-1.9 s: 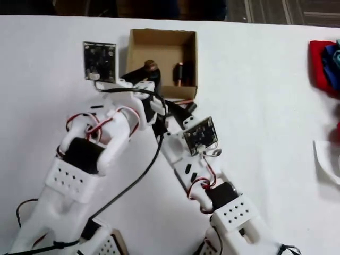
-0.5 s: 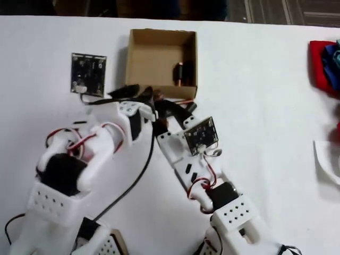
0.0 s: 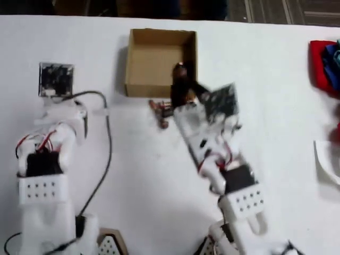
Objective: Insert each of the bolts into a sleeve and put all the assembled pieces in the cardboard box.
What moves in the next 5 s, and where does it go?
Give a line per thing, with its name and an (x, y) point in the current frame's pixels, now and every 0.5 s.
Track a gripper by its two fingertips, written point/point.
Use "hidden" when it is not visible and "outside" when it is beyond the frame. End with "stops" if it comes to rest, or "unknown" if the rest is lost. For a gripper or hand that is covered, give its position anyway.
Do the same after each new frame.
copper bolt: (180, 74) (172, 44) (167, 49) (166, 61) (168, 67) (169, 69) hidden hidden hidden (171, 73) (171, 73)
black sleeve: (180, 78) (172, 44) hidden hidden (168, 64) (169, 66) hidden hidden hidden (171, 70) (171, 70)
left gripper: (59, 101)/(74, 101) (72, 118)/(82, 118) stops
right gripper: (176, 78)/(184, 76) (168, 44)/(177, 42) (163, 50)/(172, 48) (162, 61)/(171, 59) (164, 66)/(173, 65) (165, 68)/(174, 66) (167, 69)/(179, 67) (166, 87)/(180, 83) (166, 109)/(180, 104) (168, 112)/(180, 103) (168, 110)/(182, 100)

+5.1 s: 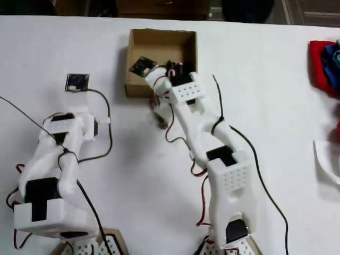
copper bolt: (159, 114) (158, 115) (156, 115) (156, 115) (156, 115) (156, 115) (153, 116) (147, 117) stops
right gripper: (168, 110)/(183, 99) (174, 119)/(197, 110) (168, 117)/(187, 106) (166, 113)/(187, 104) (164, 111)/(187, 104) (163, 113)/(187, 108) (158, 114)/(182, 109) (154, 116)/(180, 109) (159, 112)/(182, 105) (164, 109)/(184, 102) (163, 106)/(184, 105)

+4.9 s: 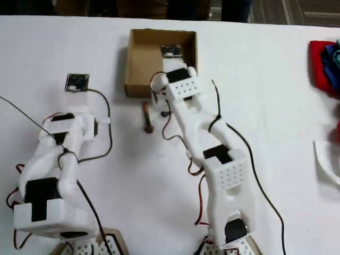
copper bolt: (147, 117) (147, 117) (147, 117) (147, 117) (147, 117) (147, 117) (147, 117) (147, 117) (147, 117) (147, 117) (140, 123)
black sleeve: (169, 112) (169, 112) (170, 113) (172, 121) (174, 132) (175, 136) (182, 115) (229, 110) hidden (259, 52) (258, 53)
left gripper: (73, 120)/(84, 120) (73, 120)/(84, 120) (73, 120)/(84, 120) (73, 120)/(84, 120) (73, 120)/(84, 120) (73, 120)/(84, 120) (73, 117)/(84, 117) (115, 120)/(128, 122) (131, 122)/(147, 124) (136, 126)/(148, 128) (128, 128)/(136, 134)
right gripper: (163, 107)/(184, 105) (161, 105)/(183, 108) (163, 111)/(180, 113) (166, 120)/(180, 120) (168, 132)/(180, 128) (169, 136)/(180, 131) (177, 114)/(187, 111) (224, 107)/(234, 107) (250, 71)/(259, 71) (254, 57)/(264, 58) (253, 55)/(262, 56)

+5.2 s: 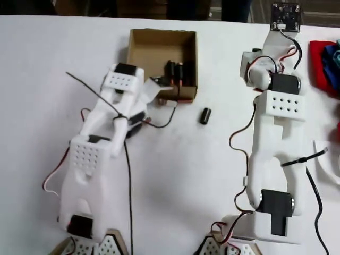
copper bolt: (136, 126) (134, 129) (131, 131) (131, 132) (131, 132) (131, 132) (131, 132) (127, 133) (123, 133) stops
left gripper: (122, 129)/(128, 137) (121, 112)/(134, 123) (121, 94)/(140, 109) (125, 103)/(150, 112) (116, 124)/(131, 132) (114, 133)/(126, 140) (119, 136)/(137, 129) (118, 132)/(133, 126) (116, 127)/(125, 126) (116, 127)/(124, 129) (118, 131)/(128, 132)

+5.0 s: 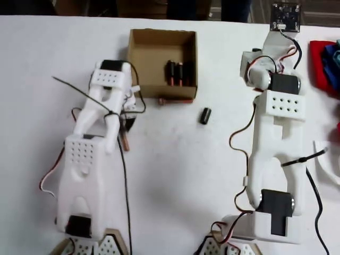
copper bolt: (123, 133) (121, 116) (117, 85) (119, 70) (129, 66) (140, 60) (151, 54) (155, 52) (155, 54) (157, 55) (158, 57)
black sleeve: (257, 53) (250, 53) (228, 63) (197, 80) (167, 88) hidden hidden hidden hidden hidden hidden
left gripper: (118, 131)/(128, 132) (116, 110)/(123, 111) (112, 80)/(119, 80) (114, 69)/(121, 70) (123, 64)/(132, 64) (135, 57)/(143, 58) (146, 51)/(155, 52) (151, 49)/(159, 50) (150, 50)/(159, 52) (152, 52)/(161, 54) (154, 54)/(162, 56)
right gripper: (252, 56)/(261, 56) (245, 56)/(255, 56) (224, 65)/(233, 65) (193, 82)/(202, 80) (163, 89)/(172, 86) (162, 90)/(170, 86) stops

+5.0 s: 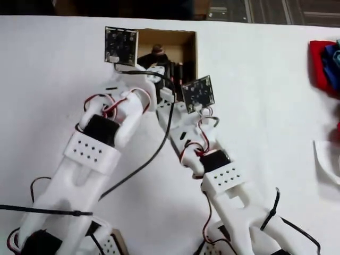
copper bolt: (158, 57) (158, 69) (160, 70) (167, 82) (178, 86) hidden hidden hidden hidden hidden hidden
left gripper: (154, 54)/(162, 56) (154, 66)/(162, 67) (156, 69)/(164, 70) (134, 83)/(148, 85) (69, 102)/(86, 102) (74, 119)/(88, 119) stops
right gripper: (160, 91)/(168, 87) (159, 92)/(167, 88) (160, 91)/(168, 87) (163, 91)/(171, 87) (174, 83)/(183, 80) (177, 56)/(186, 54) (171, 60)/(180, 59) (164, 65)/(173, 63) (160, 68)/(169, 66) (159, 71)/(169, 68) (158, 72)/(169, 70)

